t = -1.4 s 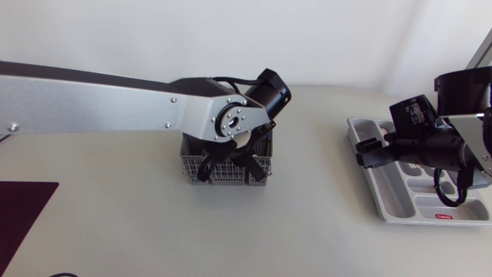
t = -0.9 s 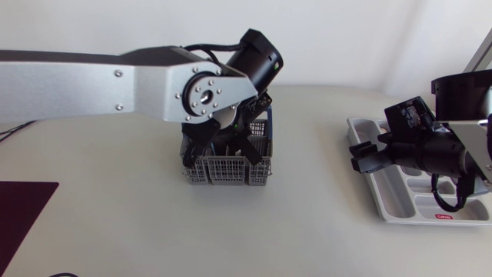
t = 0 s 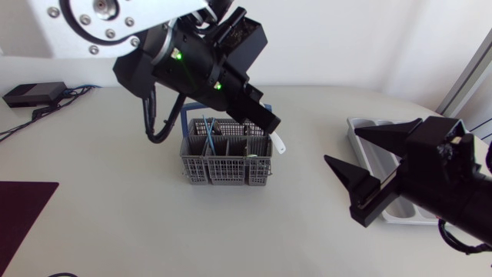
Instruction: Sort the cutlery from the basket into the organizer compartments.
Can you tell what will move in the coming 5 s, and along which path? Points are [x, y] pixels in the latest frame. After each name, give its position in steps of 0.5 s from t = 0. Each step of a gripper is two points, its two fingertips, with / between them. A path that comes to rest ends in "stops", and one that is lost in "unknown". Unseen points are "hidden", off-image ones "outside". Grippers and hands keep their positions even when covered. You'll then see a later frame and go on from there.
white spoon: [271, 131] [278, 137] [286, 142] [292, 147] [290, 148] [305, 154] [352, 167] [398, 186] [435, 200] [447, 210] [446, 215]
robot's left gripper: [256, 118]/[257, 118] [271, 128]/[271, 128] [276, 133]/[276, 134] [278, 133]/[278, 133] [276, 132]/[278, 133] [245, 101]/[267, 111] [232, 104]/[254, 120] [238, 128]/[254, 150] [236, 132]/[251, 155] [243, 145]/[254, 173] [246, 148]/[249, 177]
robot's right gripper: [322, 160]/[354, 132] [291, 163]/[316, 139] [278, 143]/[294, 128] [282, 141]/[286, 136] [282, 141]/[284, 139] [291, 150]/[293, 148] [343, 163]/[344, 161] [392, 182]/[392, 180] [433, 197]/[433, 195] [443, 212]/[443, 209] [444, 217]/[445, 199]

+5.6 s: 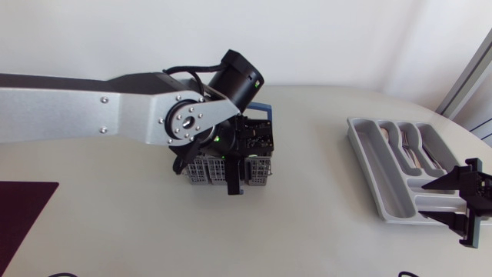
light green spoon: [254, 160] [254, 160] [254, 160] [254, 160] hidden hidden [255, 154] [262, 132] [283, 139] [302, 152] [310, 157]
robot's left gripper: [247, 149]/[248, 173] [248, 147]/[248, 165] [247, 147]/[248, 161] [247, 148]/[247, 160] [250, 149]/[249, 159] [253, 152]/[253, 155] [249, 148]/[249, 148] [252, 118]/[252, 119] [260, 130]/[260, 130] [284, 138]/[284, 138] [288, 143]/[288, 143]
robot's right gripper: [417, 215]/[420, 189] [393, 218]/[397, 191] [385, 221]/[389, 193] [380, 221]/[385, 191] [374, 226]/[379, 195] [374, 228]/[378, 196] [369, 227]/[374, 195] [360, 214]/[370, 180] [334, 190]/[352, 155] [310, 179]/[329, 149] [302, 167]/[312, 151]

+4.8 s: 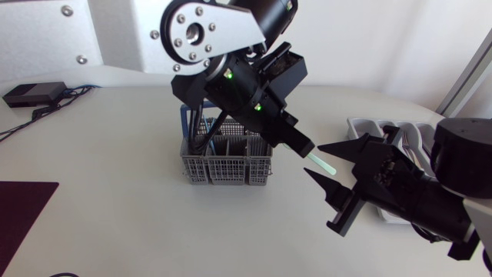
light green spoon: [309, 156] [312, 158] [312, 159] [318, 163] [342, 169] [383, 181] [422, 190] [447, 200] [445, 208] [440, 210] [440, 210]
robot's left gripper: [287, 145]/[287, 145] [290, 147]/[290, 147] [290, 148]/[290, 148] [278, 129]/[293, 140] [212, 93]/[233, 107] [185, 130]/[203, 146] [184, 136]/[201, 151] [184, 137]/[202, 152] [178, 139]/[196, 152] [179, 136]/[196, 148] [184, 132]/[201, 141]
robot's right gripper: [303, 171]/[318, 148] [299, 163]/[308, 151] [299, 156]/[303, 151] [299, 162]/[300, 159] [330, 169]/[331, 167] [365, 184]/[365, 182] [415, 188]/[415, 186] [434, 204]/[434, 202] [439, 217]/[439, 208] [444, 220]/[447, 192] [409, 211]/[416, 178]

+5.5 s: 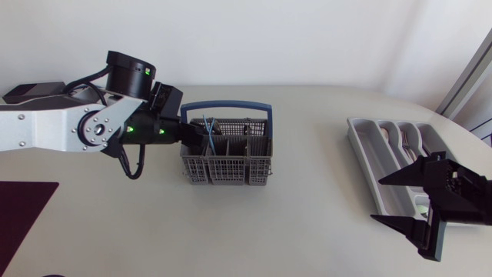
robot's left gripper: [193, 134]/[209, 140] [199, 136]/[215, 141] [202, 138]/[215, 142] [211, 138]/[217, 141] [214, 133]/[217, 134] [214, 133]/[215, 133] [205, 128]/[205, 128] [203, 140]/[207, 141] [205, 133]/[211, 134] [203, 127]/[209, 128] [205, 126]/[210, 126]
robot's right gripper: [369, 220]/[377, 184] [363, 222]/[372, 185] [346, 227]/[354, 189] [344, 232]/[353, 194] [344, 232]/[352, 194] [341, 235]/[350, 196] [339, 235]/[347, 196] [337, 235]/[345, 197] [336, 240]/[344, 202] stops

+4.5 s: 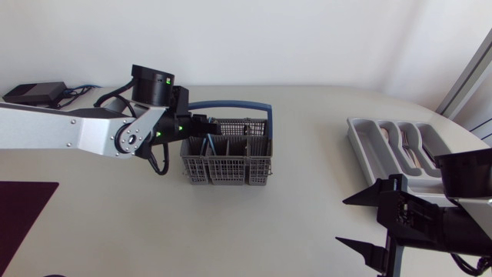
blue chopstick: [211, 142] [211, 142] [211, 142] [210, 145] [209, 147] [209, 147] [210, 147] [210, 146] [211, 146] [216, 146] [207, 119]
robot's left gripper: [203, 127]/[209, 128] [205, 126]/[210, 126] [208, 124]/[209, 124] [204, 125]/[204, 125] [202, 129]/[209, 130] [199, 134]/[209, 136] [199, 138]/[204, 139] [200, 140]/[204, 141] [208, 138]/[209, 138] [215, 144]/[216, 144] [209, 119]/[210, 119]

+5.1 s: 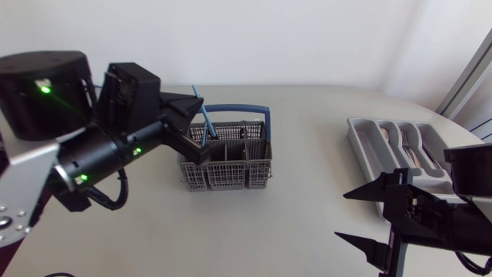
blue chopstick: [204, 112] [221, 104] [246, 120] [271, 135] [269, 134] [293, 135] [333, 139] [374, 142] [390, 162] [392, 178] [390, 191]
robot's left gripper: [204, 107]/[204, 107] [219, 95]/[219, 95] [260, 122]/[261, 122] [268, 121]/[268, 121] [267, 118]/[268, 118] [264, 117]/[266, 118] [212, 67]/[229, 66] [175, 100]/[192, 107] [155, 106]/[173, 116] [153, 108]/[170, 117] [157, 113]/[173, 122]
robot's right gripper: [334, 237]/[343, 198] [319, 191]/[335, 150] [281, 166]/[295, 138] [268, 159]/[276, 144] [265, 154]/[269, 148] [264, 154]/[265, 154] [299, 158]/[299, 157] [369, 151]/[369, 151] [390, 173]/[391, 173] [385, 187]/[386, 187] [382, 187]/[394, 186]

